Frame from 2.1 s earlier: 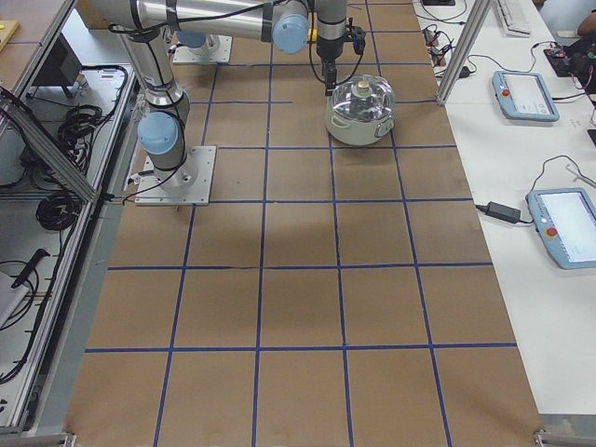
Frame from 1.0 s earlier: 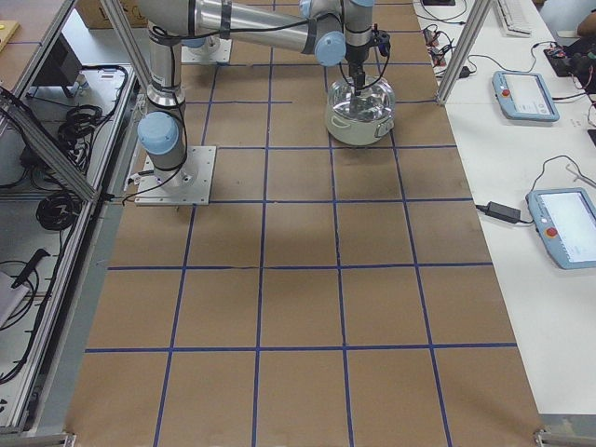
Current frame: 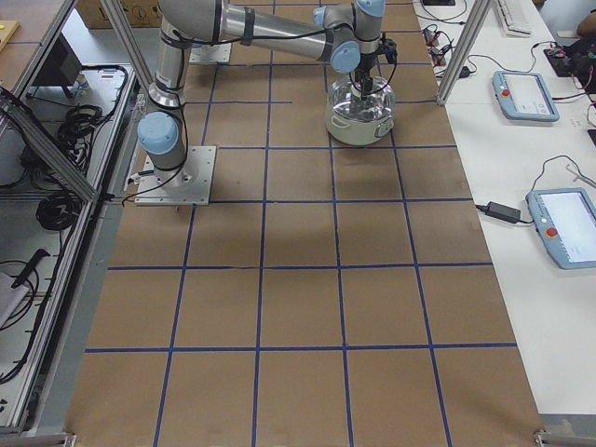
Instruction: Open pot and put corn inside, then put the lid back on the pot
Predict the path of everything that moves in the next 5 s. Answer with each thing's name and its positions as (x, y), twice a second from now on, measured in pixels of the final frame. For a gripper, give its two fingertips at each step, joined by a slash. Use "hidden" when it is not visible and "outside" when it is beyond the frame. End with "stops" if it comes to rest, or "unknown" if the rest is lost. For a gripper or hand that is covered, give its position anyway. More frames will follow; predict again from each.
glass pot lid: (361, 97) (361, 97) (361, 97) (358, 93) (355, 89) (351, 86) (338, 99) (325, 111) (317, 120) (322, 120) (333, 114)
yellow corn cob: hidden hidden hidden hidden hidden (300, 35) hidden hidden hidden hidden (313, 28)
left gripper: (366, 94)/(363, 86) (366, 93)/(364, 86) (366, 92)/(364, 86) (362, 87)/(360, 81) (359, 82)/(357, 76) (355, 78)/(353, 72) (342, 91)/(341, 85) (329, 105)/(328, 99) (321, 115)/(320, 108) (324, 114)/(324, 108) (336, 107)/(336, 100)

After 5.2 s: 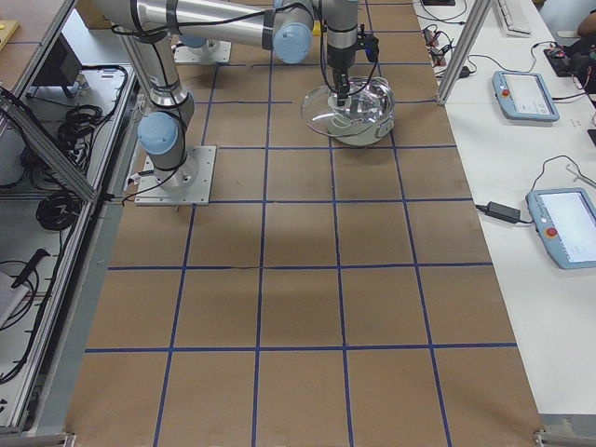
glass pot lid: (339, 111) (340, 112) (340, 112) (340, 111) (341, 109) (344, 105) (351, 98) (362, 89) (363, 90) stops
yellow corn cob: (313, 28) (333, 31) (348, 48) (360, 73) (365, 93) (362, 103) (361, 108) stops
left gripper: (342, 103)/(341, 97) (342, 105)/(342, 99) (342, 106)/(342, 99) (342, 105)/(342, 98) (344, 102)/(343, 96) (346, 98)/(346, 92) (354, 91)/(354, 84) (366, 81)/(365, 76) (366, 83)/(365, 78) (367, 86)/(365, 80) (365, 88)/(363, 82)
right gripper: (314, 31)/(314, 26) (335, 34)/(335, 29) (350, 51)/(350, 45) (362, 77)/(361, 70) (367, 82)/(366, 75) (364, 60)/(363, 52) (362, 48)/(361, 40) outside outside outside outside

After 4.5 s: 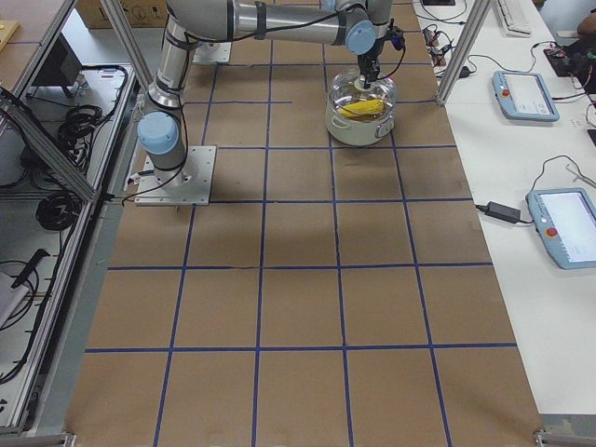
left gripper: (367, 86)/(365, 80) (364, 88)/(363, 83) (362, 90)/(361, 85) (365, 90)/(363, 85) (368, 91)/(366, 84) (370, 91)/(368, 83) (370, 90)/(368, 81) (361, 82)/(359, 74) (342, 81)/(340, 72) (320, 80)/(319, 72) (319, 80)/(318, 71)

